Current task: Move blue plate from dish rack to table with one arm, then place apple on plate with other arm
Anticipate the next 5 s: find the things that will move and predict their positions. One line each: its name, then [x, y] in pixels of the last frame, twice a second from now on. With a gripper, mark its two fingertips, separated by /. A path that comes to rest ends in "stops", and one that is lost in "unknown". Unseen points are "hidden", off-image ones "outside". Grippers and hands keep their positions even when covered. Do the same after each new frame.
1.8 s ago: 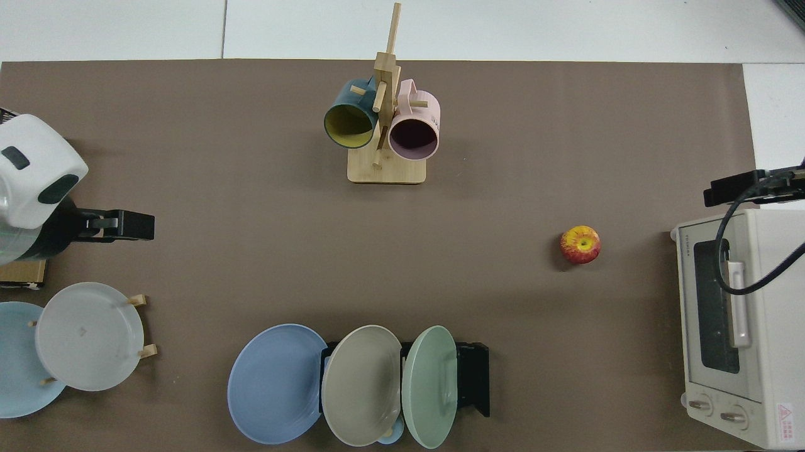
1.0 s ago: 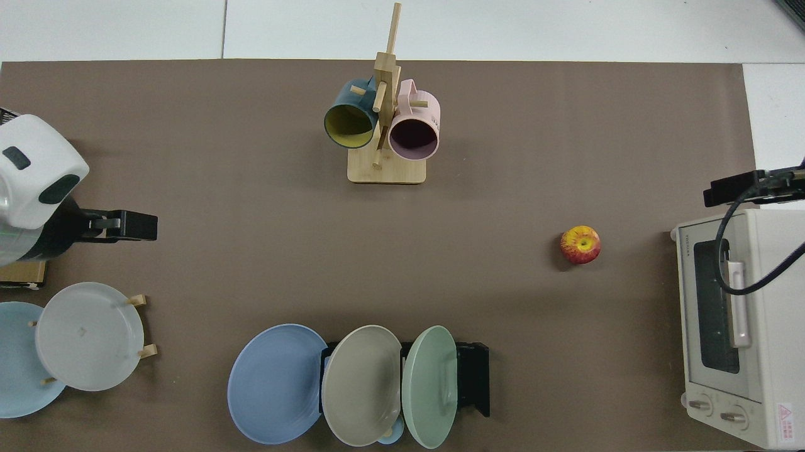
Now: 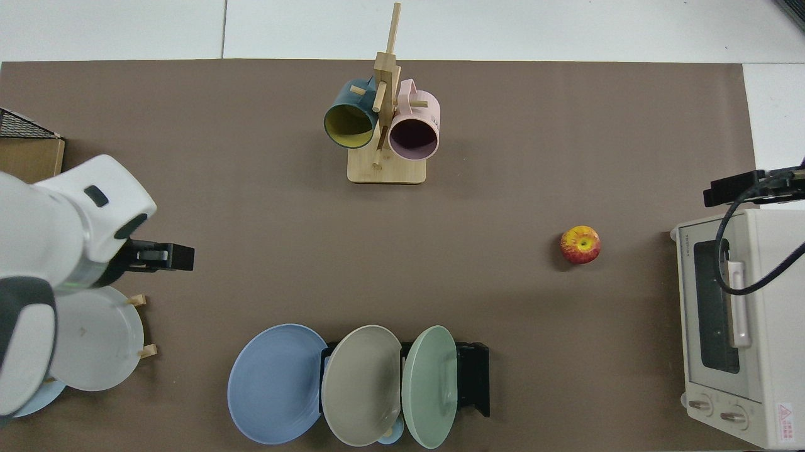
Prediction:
blue plate: [277, 383] [277, 383] [277, 383] [277, 383] [278, 383] [279, 380] [268, 374] [259, 343] [284, 280] [354, 254] [385, 267]
red-yellow apple: [580, 244] [580, 244] [580, 244] [580, 244] [580, 244] [580, 244] [580, 244] [580, 244] [580, 244] [580, 244] [605, 232]
robot's left gripper: [179, 261]/[106, 259] [230, 332]/[162, 335] [247, 345]/[185, 351] [253, 360]/[203, 363] [251, 363]/[210, 365] [238, 367]/[230, 367] [239, 383]/[235, 384] [211, 373]/[206, 373] [223, 271]/[218, 272] [306, 263]/[303, 265] [346, 279]/[343, 280]
robot's right gripper: [776, 197]/[709, 200] [776, 197]/[709, 200] [776, 197]/[709, 200] [776, 197]/[709, 200] [776, 197]/[709, 200] [755, 206]/[689, 211] [681, 219]/[622, 223] [634, 230]/[583, 235] [607, 234]/[562, 238] [593, 241]/[559, 244] [601, 230]/[568, 233]

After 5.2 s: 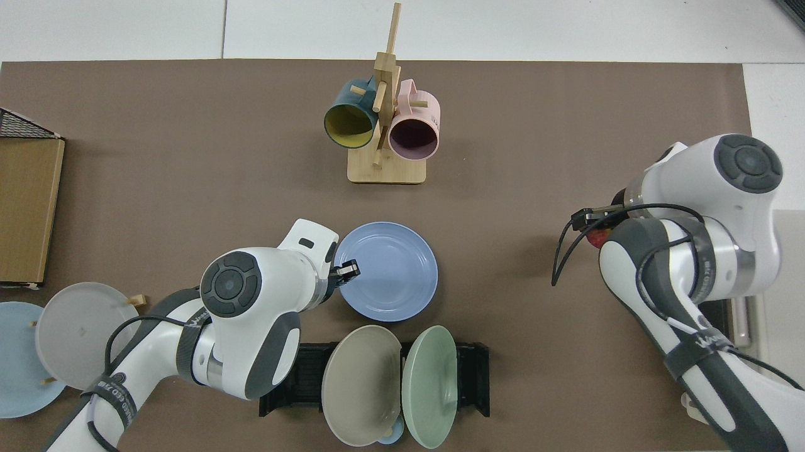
red-yellow apple: [605, 232] [668, 229] [630, 235] [518, 263] [435, 286] hidden hidden hidden [387, 255] [399, 252] [402, 251]
robot's left gripper: [343, 279]/[340, 280] [342, 268]/[313, 275] [273, 238]/[218, 248] [182, 232]/[118, 240] [159, 237]/[93, 240] [146, 234]/[76, 237] stops
robot's right gripper: [617, 225]/[581, 228] [676, 221]/[633, 223] [683, 222]/[638, 224] [535, 258]/[492, 255] [435, 286]/[397, 278] [403, 291]/[370, 283] [398, 290]/[366, 281] [405, 286]/[362, 273] [441, 252]/[389, 239] [563, 210]/[501, 207] [714, 178]/[650, 185]

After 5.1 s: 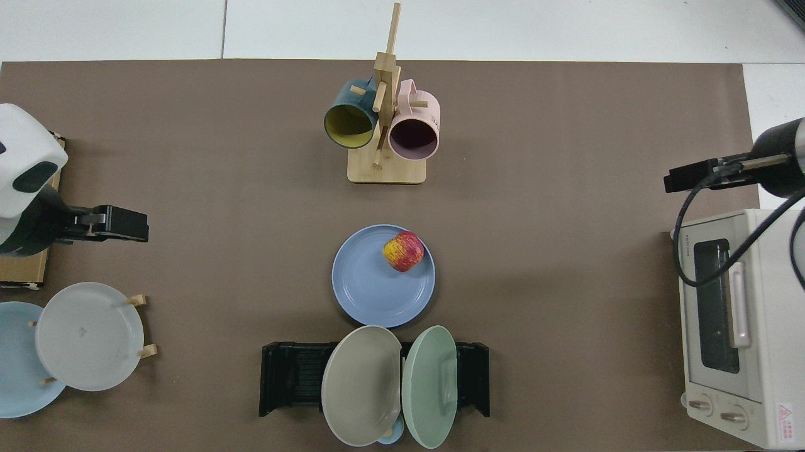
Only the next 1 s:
robot's right gripper: [737, 179]/[673, 186] [759, 200]/[695, 202] [768, 205]/[704, 206]

